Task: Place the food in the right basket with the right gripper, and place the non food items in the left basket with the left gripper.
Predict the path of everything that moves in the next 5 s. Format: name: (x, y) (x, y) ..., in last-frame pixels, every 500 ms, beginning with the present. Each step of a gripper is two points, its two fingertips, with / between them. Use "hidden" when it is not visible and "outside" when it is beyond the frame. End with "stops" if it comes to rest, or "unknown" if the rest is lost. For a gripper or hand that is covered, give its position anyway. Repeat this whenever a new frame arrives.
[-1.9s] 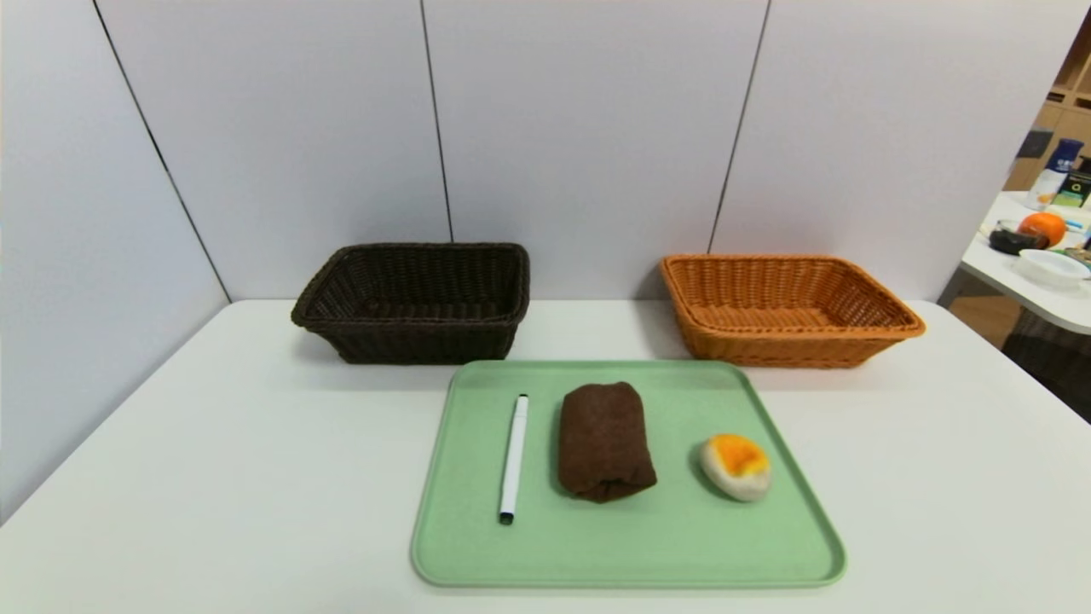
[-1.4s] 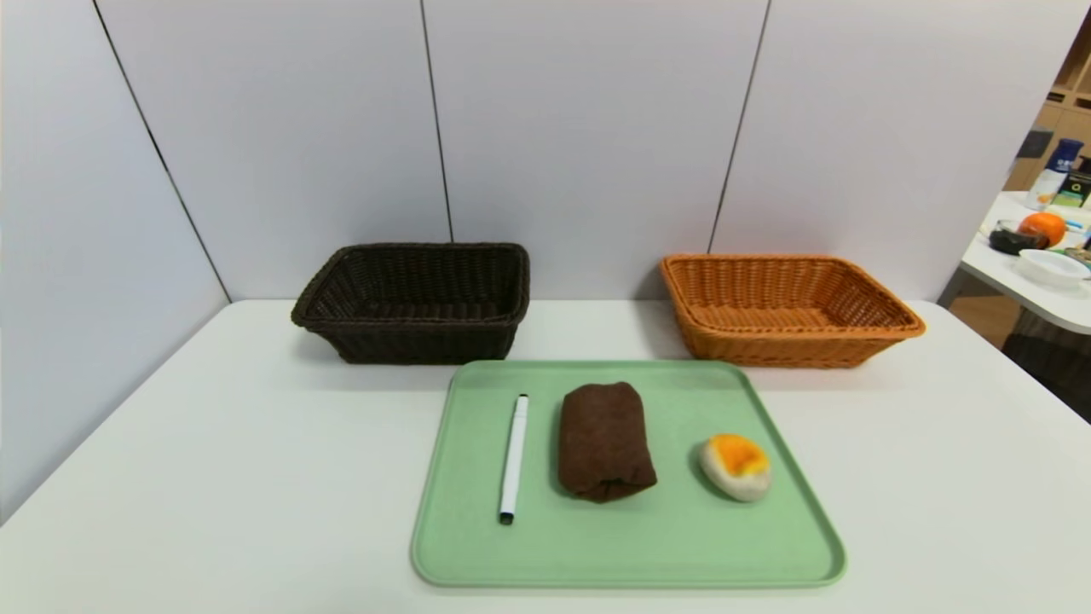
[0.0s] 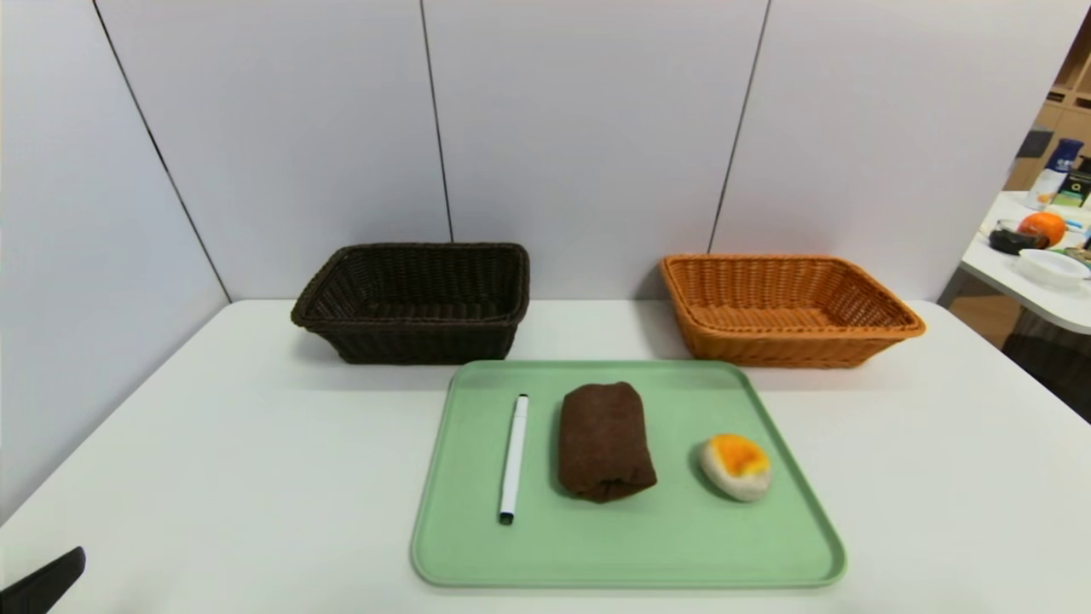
robot's left gripper: outside/(60, 563) (64, 458)/(175, 472) (219, 424)/(303, 449) (356, 411)/(432, 453) (446, 406)/(533, 430) (484, 410)/(571, 425) (468, 408)/(553, 422) (460, 419)/(544, 430) (460, 425)/(542, 437) stops
robot's right gripper: outside (1034, 482)/outside (962, 479)/(1059, 453) (922, 466)/(1008, 436) (910, 464)/(996, 437) (908, 461)/(994, 436) (911, 465)/(998, 442) stops

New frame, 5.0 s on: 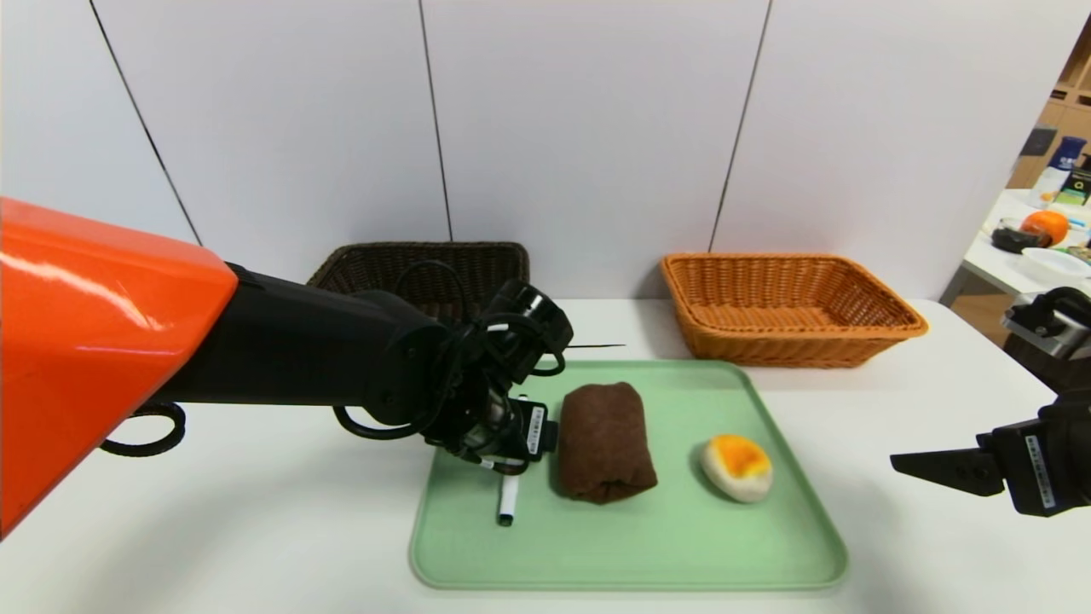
white marker pen: (513, 459) (513, 459) (507, 457) (491, 417) (454, 322) (405, 258) (388, 251) (402, 269) (410, 284) (412, 300) (414, 314)
robot's left gripper: (462, 430)/(543, 443) (471, 432)/(534, 442) (502, 445)/(509, 446) (502, 418)/(509, 419) (451, 284)/(458, 286) (406, 230)/(411, 234) (392, 250)/(395, 255) (413, 266)/(416, 270) (419, 281)/(421, 285) (417, 278)/(426, 292) (405, 242)/(436, 276)
robot's right gripper: (911, 467)/(999, 446) (912, 468)/(999, 447) (912, 468)/(1000, 446) (915, 467)/(1003, 446) (917, 470)/(1005, 449) (913, 461)/(1001, 440) (911, 474)/(999, 453) (913, 492)/(1002, 470) stops

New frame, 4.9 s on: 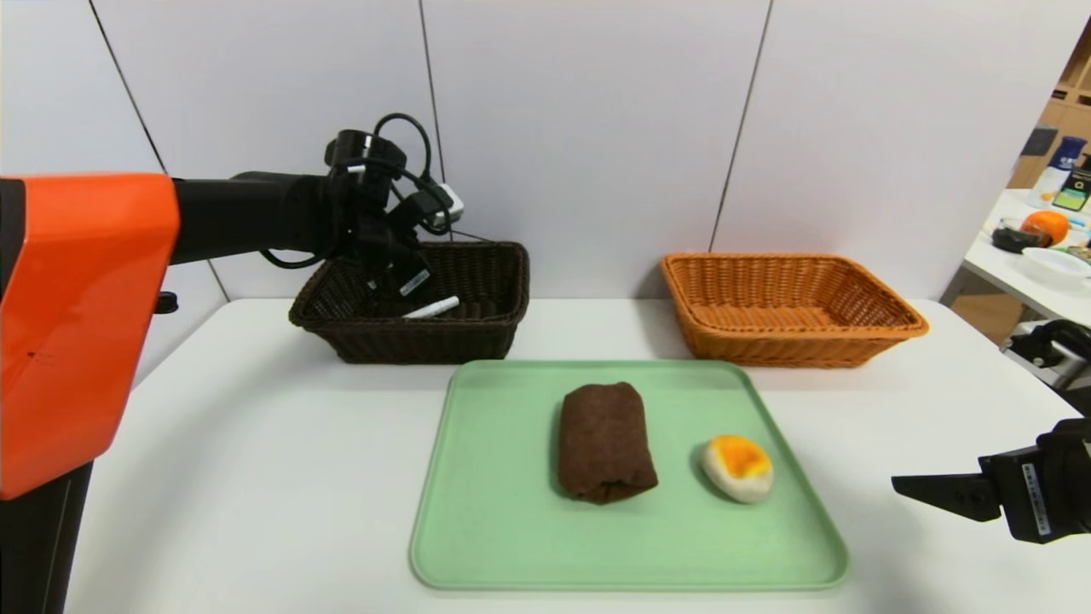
rolled brown towel: (605, 442) (605, 442) (605, 442) (605, 442) (606, 442) (608, 443) (608, 443) (605, 442) (573, 408) (480, 303) (423, 220)
robot's left gripper: (408, 250)/(436, 283) (366, 220)/(422, 250) (400, 277)/(484, 288) (487, 353)/(583, 363) (524, 399)/(616, 409) (550, 410)/(642, 419) (558, 424)/(649, 433) (552, 433)/(635, 444) (575, 421)/(611, 426) (495, 305)/(518, 309) (413, 211)/(431, 223)
robot's right gripper: (913, 490)/(1002, 470) (921, 486)/(1012, 467) (928, 490)/(1019, 470) (941, 498)/(1034, 478) (944, 498)/(1038, 478) (943, 500)/(1036, 480) (944, 509)/(1037, 489) (951, 512)/(1045, 494) stops

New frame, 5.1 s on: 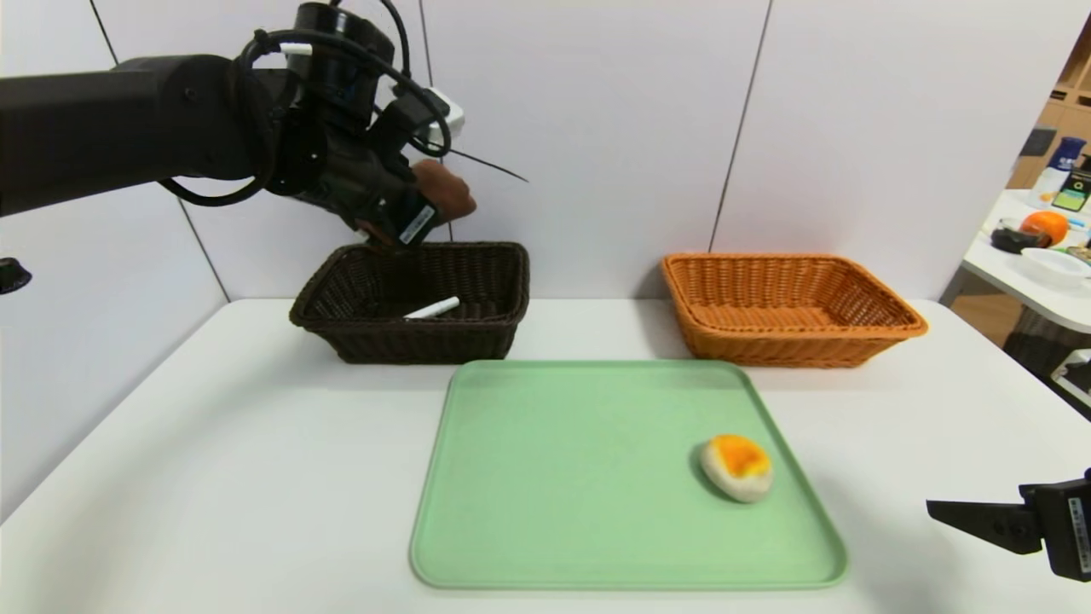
rolled brown towel: (416, 203) (416, 243) (417, 262) (418, 275) (416, 283) (414, 291) (423, 299) (431, 307) stops
robot's left gripper: (413, 205)/(429, 219) (419, 237)/(429, 253) (421, 258)/(429, 273) (423, 264)/(431, 279) (416, 250)/(435, 282) (399, 238)/(430, 284) (381, 216)/(431, 259) (339, 304)/(414, 329) (308, 437)/(408, 468) (300, 487)/(400, 539) (304, 483)/(404, 534)
robot's right gripper: (950, 517)/(1044, 500) (949, 519)/(1044, 501) (952, 516)/(1047, 498) (952, 515)/(1047, 498) (952, 516)/(1047, 499) (952, 517)/(1047, 499) (952, 513)/(1047, 495) (932, 477)/(1024, 457) (845, 452)/(920, 415) (759, 444)/(826, 408) (738, 462)/(804, 425)

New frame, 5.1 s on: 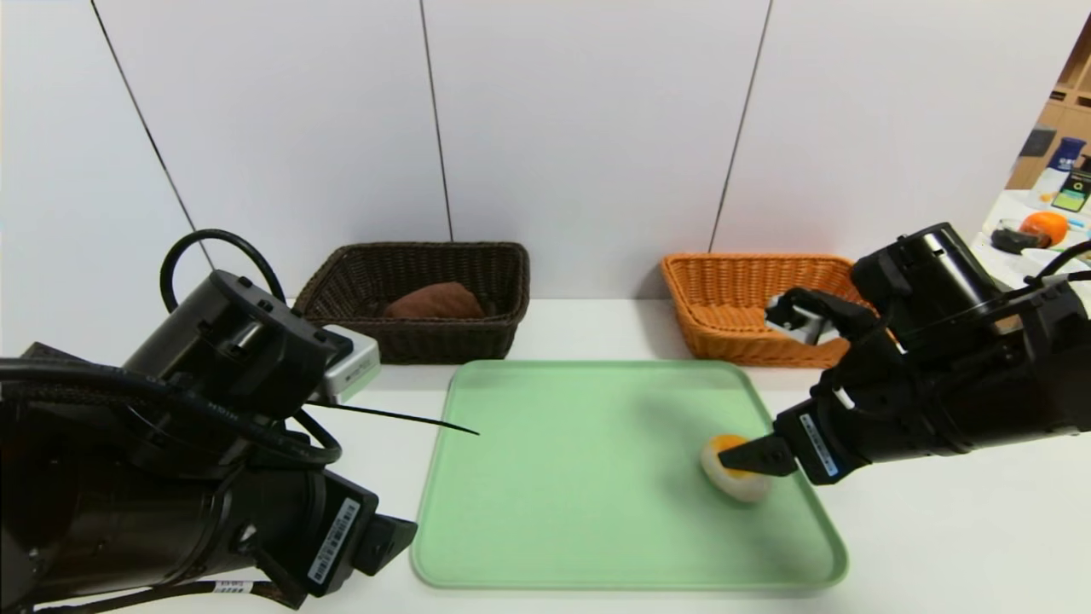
white and orange bun: (736, 466) (736, 466) (736, 466) (732, 469) (737, 439) (765, 329) (790, 265) (796, 277) (791, 287) (792, 293) (803, 294)
robot's right gripper: (734, 462)/(799, 424) (715, 485)/(778, 443) (714, 495)/(774, 454) (734, 481)/(755, 467) (749, 446)/(751, 445) (766, 332)/(769, 331) (805, 253)/(808, 253) (805, 278)/(807, 278) (795, 289)/(797, 289) (787, 294)/(800, 293) (770, 289)/(817, 287)

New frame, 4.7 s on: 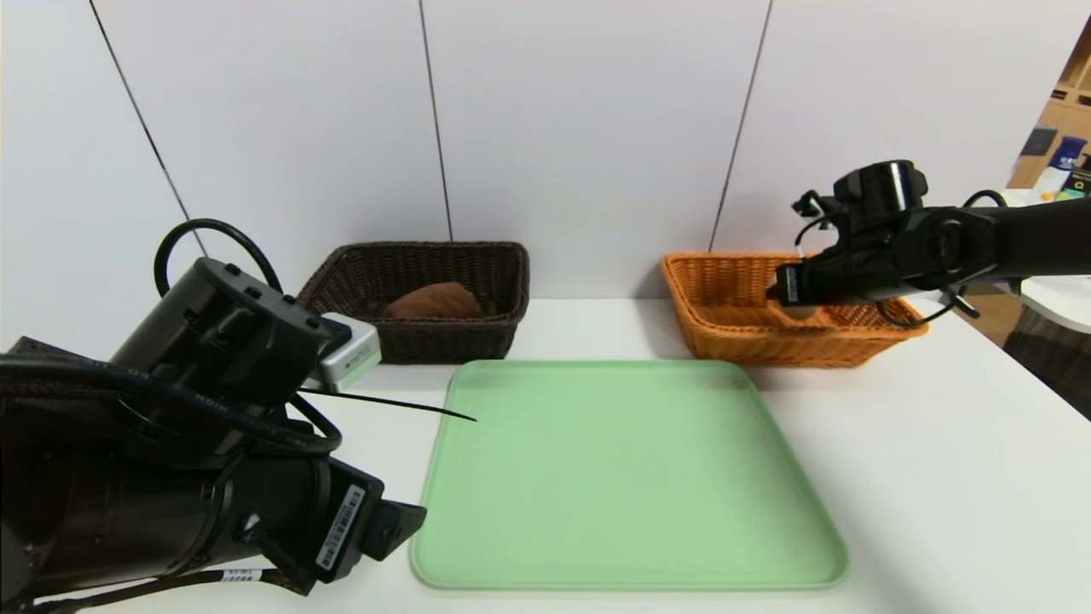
white and orange bun: (794, 295) (807, 294) (806, 308) (799, 320) stops
robot's left gripper: (314, 471)/(414, 519) (314, 471)/(414, 519) (314, 470)/(415, 518) (313, 465)/(414, 511) (263, 367)/(380, 397) (140, 342)/(280, 360) outside/(62, 477) outside stops
robot's right gripper: (780, 293)/(807, 292) (768, 286)/(821, 283) (764, 282)/(827, 279) (768, 277)/(836, 274) (803, 262)/(885, 258) (921, 293)/(1028, 284) outside outside stops

